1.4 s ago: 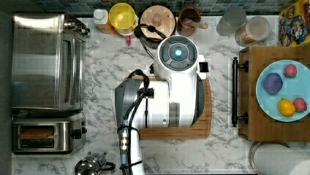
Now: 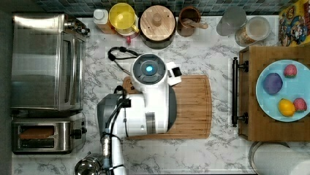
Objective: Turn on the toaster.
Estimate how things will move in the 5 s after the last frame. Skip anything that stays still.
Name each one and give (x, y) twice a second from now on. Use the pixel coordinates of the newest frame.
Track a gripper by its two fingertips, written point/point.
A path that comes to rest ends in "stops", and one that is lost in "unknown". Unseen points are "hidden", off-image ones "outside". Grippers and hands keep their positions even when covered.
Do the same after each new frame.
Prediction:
gripper: (153, 90)/(149, 88) (127, 100)/(122, 99) (100, 116)/(95, 116) (84, 127)/(80, 127) (85, 132)/(81, 133) (90, 134)/(85, 135) (91, 136)/(87, 136) (85, 137)/(81, 137) (83, 132)/(79, 132) (85, 131)/(81, 132) (87, 130)/(83, 130)

